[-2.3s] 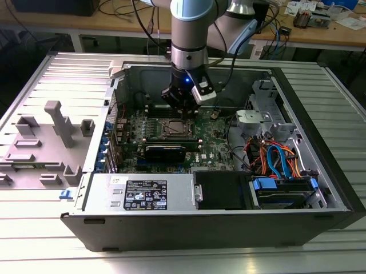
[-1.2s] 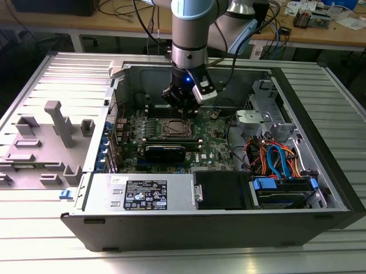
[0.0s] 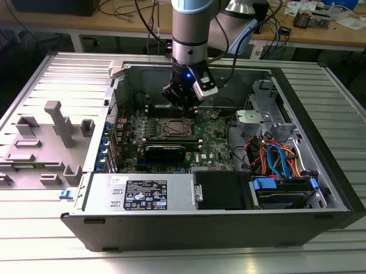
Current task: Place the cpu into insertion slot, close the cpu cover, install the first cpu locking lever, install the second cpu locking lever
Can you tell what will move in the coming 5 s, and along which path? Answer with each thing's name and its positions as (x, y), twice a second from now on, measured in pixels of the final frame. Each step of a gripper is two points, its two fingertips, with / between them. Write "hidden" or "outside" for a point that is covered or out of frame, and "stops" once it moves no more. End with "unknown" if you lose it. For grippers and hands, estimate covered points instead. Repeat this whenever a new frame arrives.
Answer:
gripper: (185, 115)/(185, 115) (185, 117)/(185, 117) (185, 120)/(185, 120) (186, 123)/(185, 123) (186, 123)/(185, 123) (186, 124)/(185, 124) (186, 124)/(185, 124) (188, 123)/(187, 123) stops

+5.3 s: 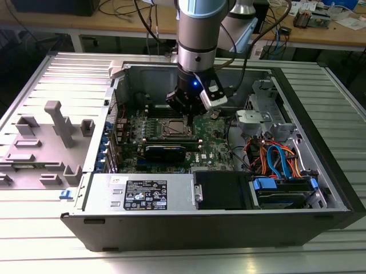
gripper: (190, 123)/(189, 123) (190, 124)/(190, 124) (190, 126)/(190, 126) (190, 130)/(190, 129) (190, 130)/(190, 130) (190, 132)/(190, 132) stops

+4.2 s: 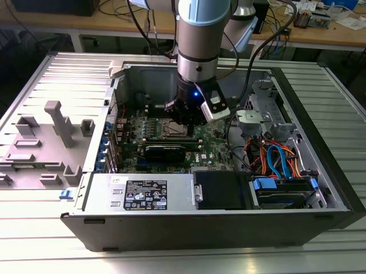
gripper: (190, 133)/(190, 133) (189, 133)/(189, 133) (186, 132)/(186, 132) (183, 131)/(183, 131) (183, 131)/(182, 131) (183, 131)/(182, 131) (183, 131)/(182, 131) (182, 131)/(182, 131) (181, 132)/(181, 132) (178, 133)/(178, 133) (174, 133)/(173, 133)

